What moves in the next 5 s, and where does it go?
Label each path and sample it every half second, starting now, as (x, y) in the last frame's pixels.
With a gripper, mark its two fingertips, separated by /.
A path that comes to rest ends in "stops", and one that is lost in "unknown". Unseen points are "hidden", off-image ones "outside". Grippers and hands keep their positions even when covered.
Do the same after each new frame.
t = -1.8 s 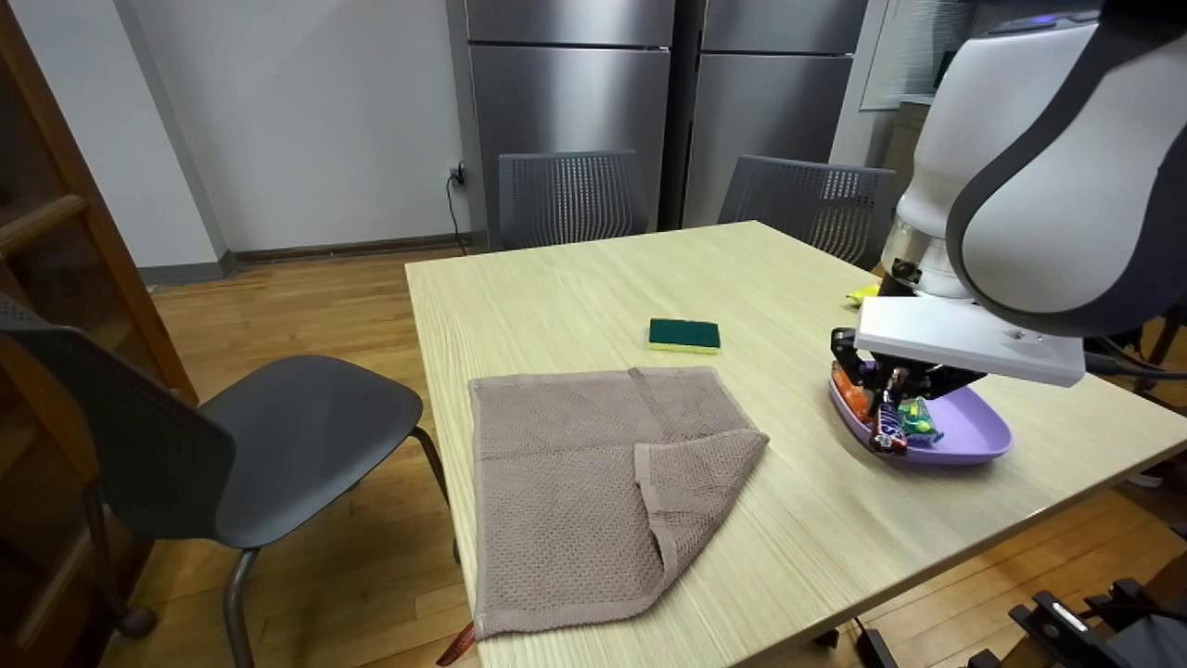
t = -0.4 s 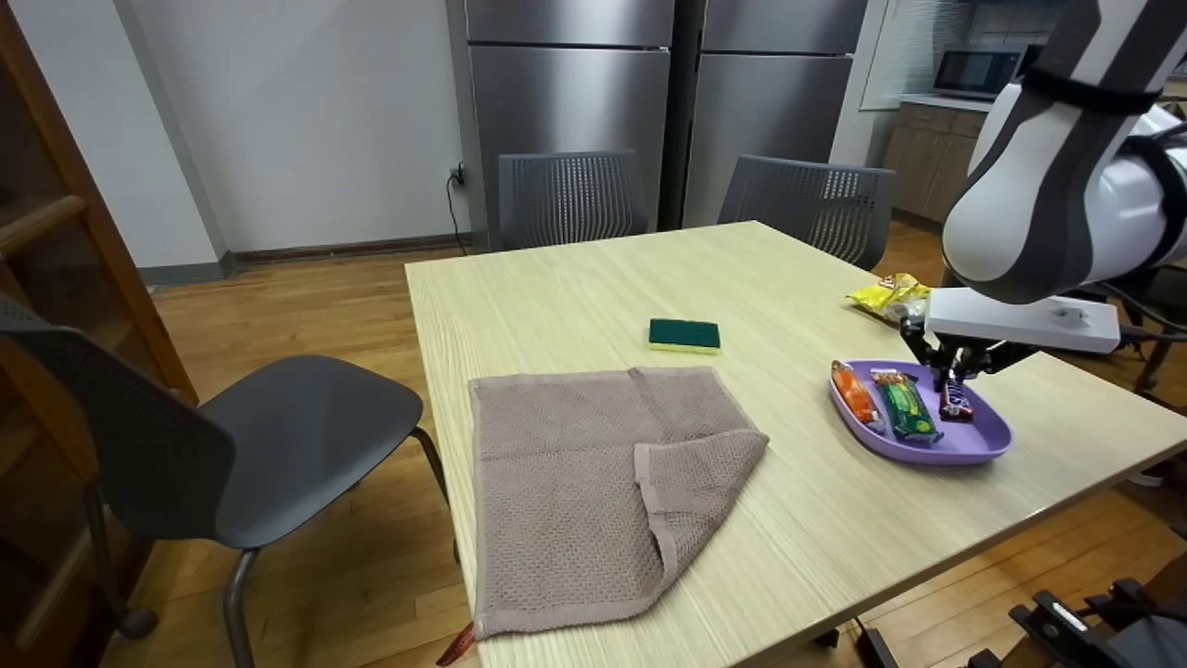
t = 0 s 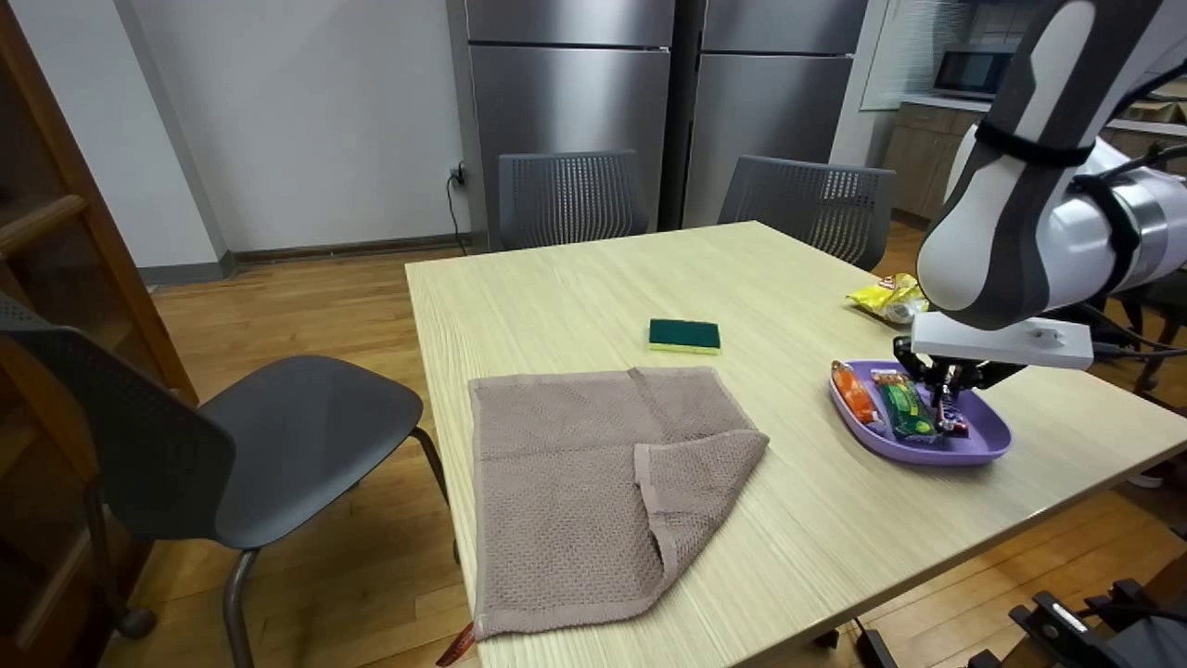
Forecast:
gripper: (947, 403)/(937, 402) (952, 405)/(929, 403) (971, 394)/(903, 389) (956, 371)/(878, 368) (927, 371)/(849, 369) (888, 380)/(809, 378) (840, 399)/(759, 397) (786, 415)/(704, 413) (741, 433)/(657, 435) (715, 461)/(630, 471) (712, 477)/(629, 493)

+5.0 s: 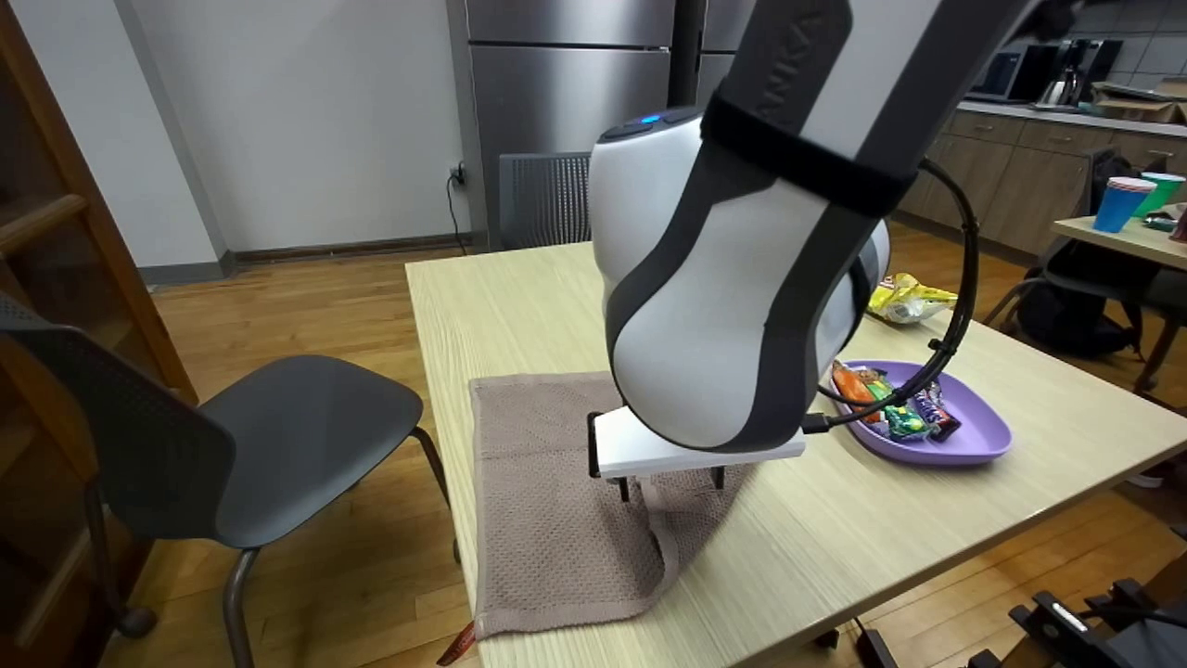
gray-brown towel: (601, 488) (601, 488) (601, 488) (601, 489) (601, 490) (601, 490) (601, 490) (606, 487) (620, 477) (642, 466) (671, 449)
gripper: (712, 477)/(629, 493) (727, 487)/(645, 507) (736, 482)/(655, 502) (736, 483)/(663, 501) (712, 496)/(686, 502) (701, 500)/(697, 501) (701, 500)/(697, 501) (704, 486)/(701, 487) (724, 457)/(721, 458) (747, 417)/(743, 417) (771, 381)/(768, 382)

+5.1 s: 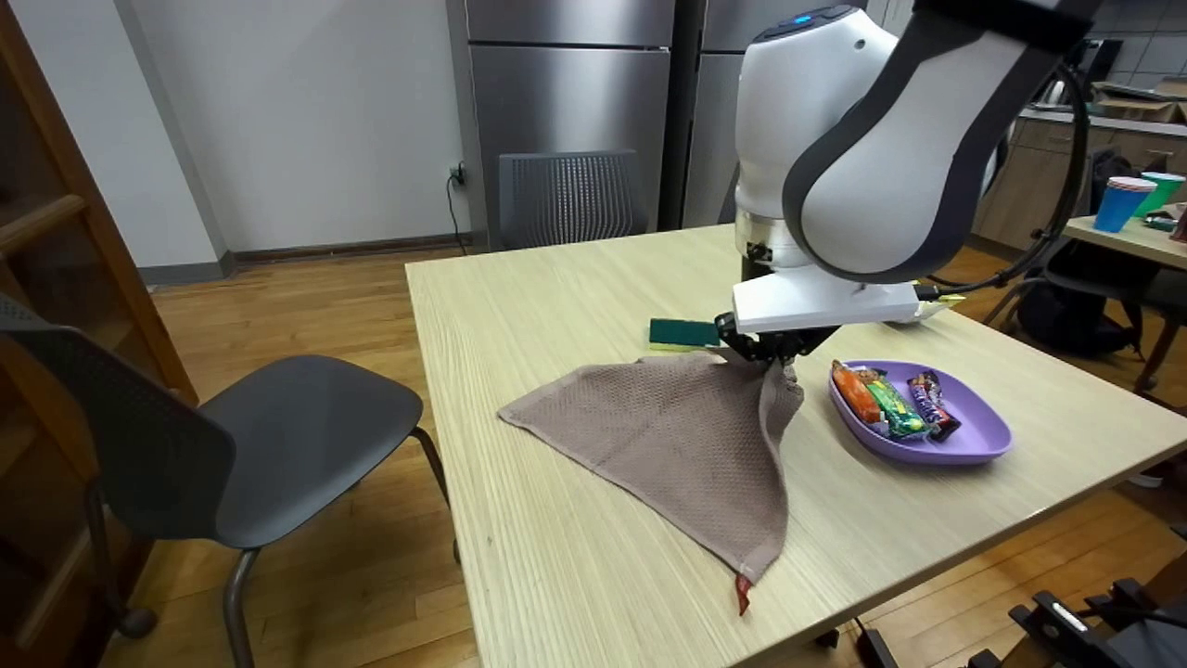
gray-brown towel: (675, 447) (693, 429) (710, 414) (735, 401) (764, 395) (789, 395) (814, 397) (840, 393) (860, 396) (882, 402) (898, 407)
gripper: (773, 377)/(770, 378) (781, 354)/(778, 354) (789, 333)/(786, 333) (813, 324)/(810, 324) (844, 319)/(841, 319) (876, 324)/(873, 325) (915, 344)/(912, 344) (953, 350)/(949, 350) (971, 358)/(967, 358) (997, 366)/(993, 366) (1019, 379)/(1015, 380)

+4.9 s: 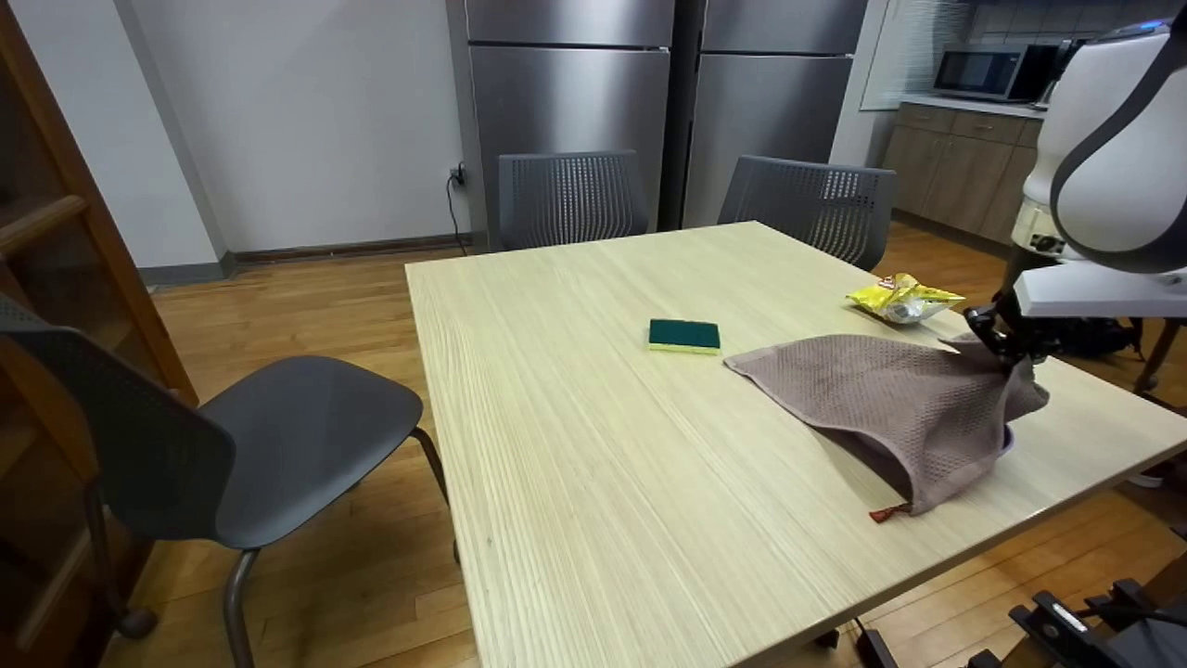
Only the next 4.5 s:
gray-brown towel: (898, 406) (900, 408) (903, 410) (910, 414) (917, 418) (925, 422) stops
gripper: (1015, 375)/(1011, 375) (1028, 388)/(1021, 389) (1063, 388)/(1003, 389) (1081, 382)/(999, 383) (1047, 388)/(1019, 389) (1036, 389)/(1035, 389) (1052, 389)/(1022, 389) (1060, 372)/(982, 375) (1060, 335)/(971, 343) (1047, 318)/(958, 326)

